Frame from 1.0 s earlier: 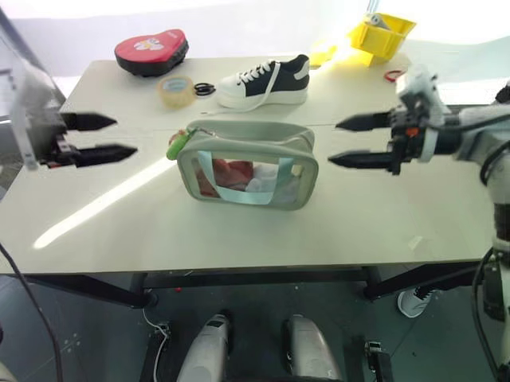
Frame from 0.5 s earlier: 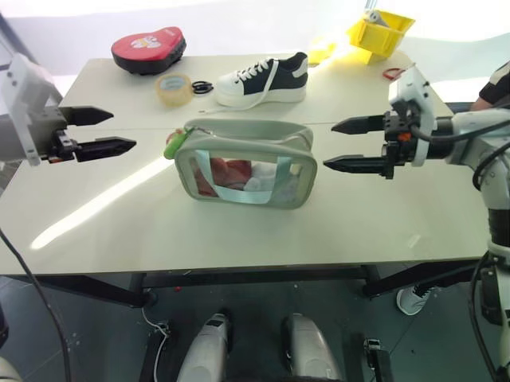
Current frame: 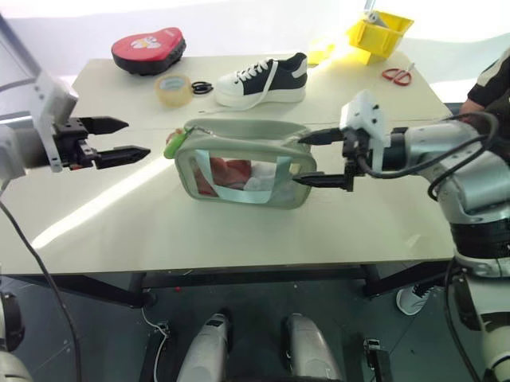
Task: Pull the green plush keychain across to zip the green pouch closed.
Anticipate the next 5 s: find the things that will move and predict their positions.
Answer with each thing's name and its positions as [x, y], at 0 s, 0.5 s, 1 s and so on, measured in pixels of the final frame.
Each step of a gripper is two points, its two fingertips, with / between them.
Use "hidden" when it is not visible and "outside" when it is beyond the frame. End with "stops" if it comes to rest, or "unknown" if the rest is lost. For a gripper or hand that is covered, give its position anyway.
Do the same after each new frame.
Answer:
green plush keychain: [175, 142] [179, 142] [181, 139] [182, 136] [183, 135] [184, 128] [187, 115] [211, 120] [223, 121] stops
left gripper: [129, 125]/[151, 151] [147, 136]/[170, 154] [167, 144]/[177, 152] [169, 140]/[177, 145] [165, 131]/[179, 141] [178, 134]/[183, 139] [180, 120]/[184, 126] [198, 119]/[206, 140] [195, 115]/[209, 146] [191, 137]/[199, 152] [188, 151]/[193, 156]
right gripper: [297, 141]/[292, 178] [297, 150]/[291, 168] [297, 152]/[290, 163] [297, 151]/[290, 162] [297, 150]/[291, 161] [296, 150]/[290, 160] [296, 150]/[290, 160] [296, 150]/[290, 160] [296, 150]/[290, 160] [296, 150]/[291, 160] [287, 139]/[279, 162]

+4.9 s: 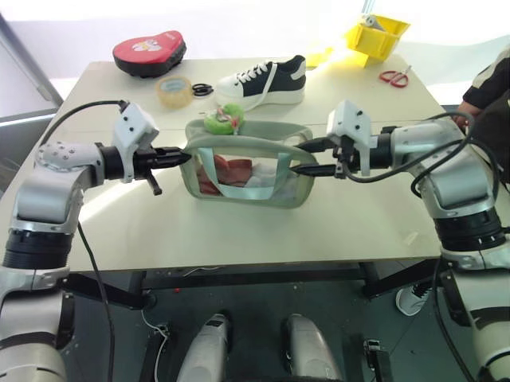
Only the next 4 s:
green plush keychain: [225, 120] [224, 120] [225, 118] [242, 97] [323, 93] [318, 138] [334, 139] [314, 175] [317, 169]
right gripper: [295, 146]/[289, 169] [254, 114]/[237, 135] [237, 103]/[222, 118] [251, 88]/[244, 93] [331, 86]/[326, 91] [324, 138]/[321, 145] [338, 138]/[335, 144] [313, 171]/[308, 189] [360, 98]/[336, 123]

